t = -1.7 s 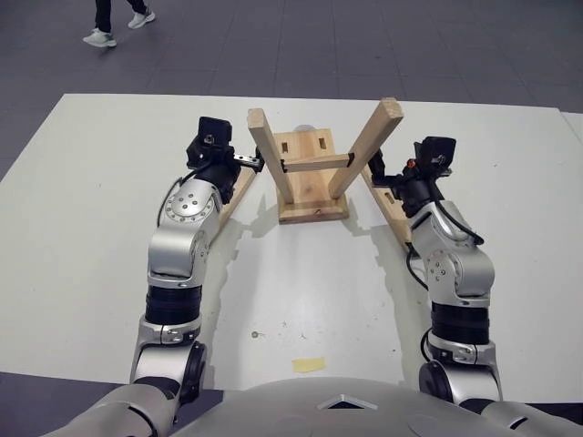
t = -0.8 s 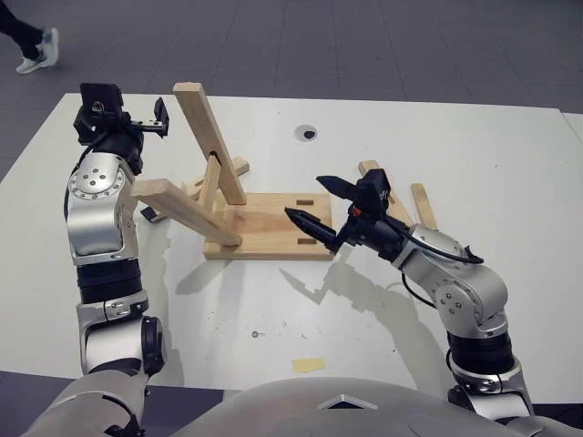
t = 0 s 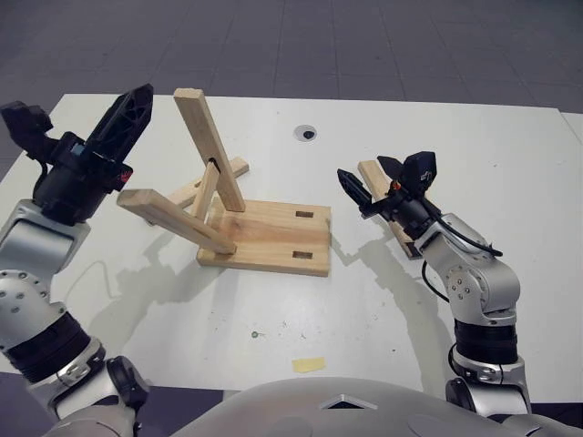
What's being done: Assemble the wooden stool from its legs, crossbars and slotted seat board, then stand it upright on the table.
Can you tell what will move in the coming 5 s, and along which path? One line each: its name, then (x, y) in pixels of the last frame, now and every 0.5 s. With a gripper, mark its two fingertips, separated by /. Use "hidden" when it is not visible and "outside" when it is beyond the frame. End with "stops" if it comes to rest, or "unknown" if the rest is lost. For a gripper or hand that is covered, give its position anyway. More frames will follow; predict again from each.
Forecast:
wooden stool seat with two attached legs and crossbar: (228, 208) (233, 209) (247, 206) (266, 200) (281, 197) (285, 193) (302, 183) (314, 179) stops
left gripper: (125, 94)/(150, 85) (165, 136)/(203, 138) (172, 95)/(220, 97) (170, 40)/(225, 41) (181, 35)/(239, 44) (219, 123)/(269, 152) (218, 83)/(277, 93) (183, 10)/(262, 19) (113, 10)/(177, 2) (127, 34)/(189, 29) (131, 39)/(194, 36)
right gripper: (338, 169)/(378, 157) (334, 178)/(373, 166) (333, 180)/(373, 168) (335, 180)/(376, 169) (341, 182)/(381, 172) (351, 188)/(392, 180) (356, 188)/(398, 180) (398, 164)/(441, 167) (425, 217)/(467, 214) (422, 220)/(455, 218) (423, 216)/(440, 213)

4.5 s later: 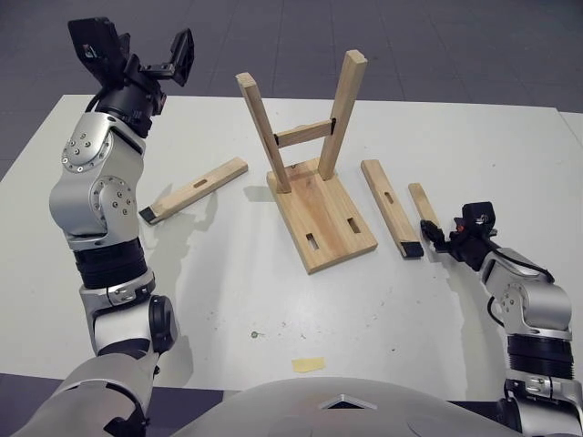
slotted wooden leg with black tip: (195, 190) (195, 190) (195, 190) (195, 190) (195, 190) (195, 190) (195, 190) (195, 190) (200, 195) (209, 204) (211, 205)
short wooden crossbar: (426, 210) (428, 210) (400, 135) (372, 59) (331, 49) (326, 52) (266, 36) (114, 71) (172, 169) (188, 181) (193, 176)
left gripper: (127, 34)/(189, 28) (127, 40)/(189, 37) (196, 23)/(254, 22) (266, 7)/(319, 6) (312, 0)/(348, 0) (311, 0)/(333, 0) (237, 0)/(258, 0) (97, 51)/(115, 52) (171, 139)/(183, 142) (189, 151)/(199, 156) (189, 143)/(199, 147)
right gripper: (422, 220)/(455, 218) (424, 220)/(442, 218) (396, 155)/(418, 147) (368, 89)/(393, 76) (330, 81)/(356, 64) (326, 90)/(352, 73) (332, 94)/(370, 74) (354, 102)/(410, 73) (357, 111)/(423, 81) (357, 114)/(422, 85) (356, 116)/(420, 87)

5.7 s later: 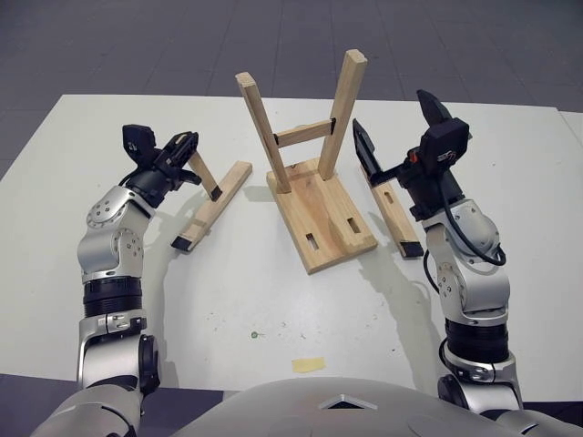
left gripper: (188, 132)/(198, 134) (189, 135)/(199, 137) (191, 139)/(201, 141) (195, 141)/(205, 143) (198, 144)/(210, 146) (191, 106)/(216, 114) (181, 66)/(223, 79) (184, 69)/(231, 83) (185, 121)/(227, 135) (177, 204)/(210, 216) (191, 213)/(213, 227)
right gripper: (354, 118)/(418, 90) (354, 119)/(417, 90) (353, 119)/(416, 91) (353, 118)/(415, 89) (352, 117)/(415, 88) (352, 116)/(415, 87) (348, 117)/(412, 88) (345, 119)/(407, 90) (346, 125)/(407, 98) (349, 135)/(412, 112) (348, 133)/(412, 111)

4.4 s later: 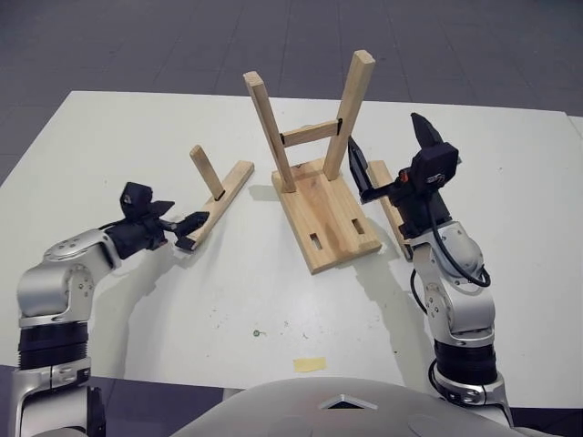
slotted wooden leg with black tip: (216, 206) (212, 207) (209, 149) (236, 47) (325, 40) (395, 75) (404, 74) (421, 115) (424, 175) (415, 169) (401, 166)
short wooden crossbar: (208, 173) (201, 174) (190, 116) hidden hidden (342, 48) (359, 45) (387, 95) (385, 178) (371, 181) (353, 183)
left gripper: (174, 202)/(209, 214) (189, 210)/(215, 226) (187, 171)/(209, 180) (210, 56)/(246, 59) (271, 50)/(301, 68) (313, 99)/(331, 135) (312, 100)/(331, 139) (279, 87)/(310, 138) (237, 68)/(284, 128) (246, 79)/(289, 137) (250, 83)/(292, 141)
right gripper: (350, 136)/(412, 113) (348, 133)/(411, 110) (357, 125)/(422, 106) (398, 48)/(442, 41) (427, 0)/(455, 0) (433, 1)/(455, 4) (446, 7)/(459, 17) (457, 64)/(470, 71) (441, 137)/(457, 139) (423, 132)/(442, 134) (404, 123)/(426, 122)

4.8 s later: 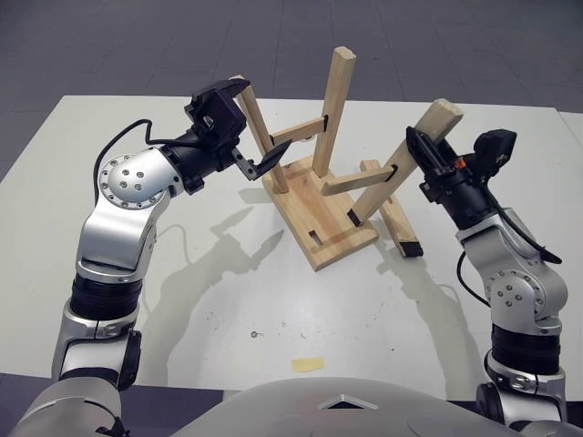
slotted wooden leg with black tip: (405, 164) (394, 169) (385, 174) stops
slotted wooden leg with black tip: (392, 208) (392, 208) (392, 208) (392, 208) (394, 204) (399, 194) (441, 42) (369, 14) (350, 15) (360, 2) hidden
short wooden crossbar: (359, 180) (344, 187) (332, 193) stops
left gripper: (250, 82)/(291, 140) (252, 85)/(292, 143) (250, 84)/(290, 142) (231, 70)/(279, 123) (225, 60)/(277, 112) (237, 59)/(289, 113) (263, 12)/(328, 23) (251, 0)/(312, 0) (251, 0)/(297, 0) outside outside
right gripper: (408, 127)/(430, 127) (398, 115)/(419, 114) (390, 119)/(413, 118) (389, 187)/(424, 184) (391, 226)/(428, 221) (398, 221)/(424, 216) (425, 62)/(477, 43) (371, 73)/(417, 44) (351, 86)/(402, 57) (343, 91)/(412, 55) (458, 56)/(544, 39)

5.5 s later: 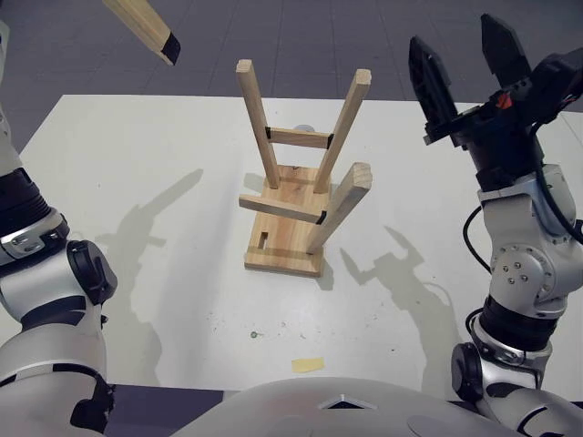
wooden stool seat with two attached legs and crossbar: (294, 180) (294, 181) (294, 181) (312, 164) (328, 157) (329, 157) stops
slotted wooden leg with black tip: (339, 208) (339, 211) (339, 214) (335, 195) (341, 188) stops
slotted wooden leg with black tip: (123, 3) (150, 49) (177, 96) (215, 118) (244, 135) (246, 137) (250, 137) (251, 139) (251, 141) (254, 140) (258, 139)
short wooden crossbar: (282, 209) (282, 211) (281, 213) (285, 184) (296, 172) stops
left gripper: outside outside (157, 22)/(173, 25) (192, 48)/(208, 50) (224, 67)/(238, 69) (223, 73)/(238, 74) (233, 75)/(247, 76) (235, 78)/(250, 80) (235, 82)/(250, 84) (240, 80)/(255, 81) (244, 80)/(260, 82)
right gripper: (414, 36)/(484, 15) (370, 124)/(408, 99) (326, 211)/(332, 183) (320, 188)/(334, 162) (324, 175)/(343, 154) stops

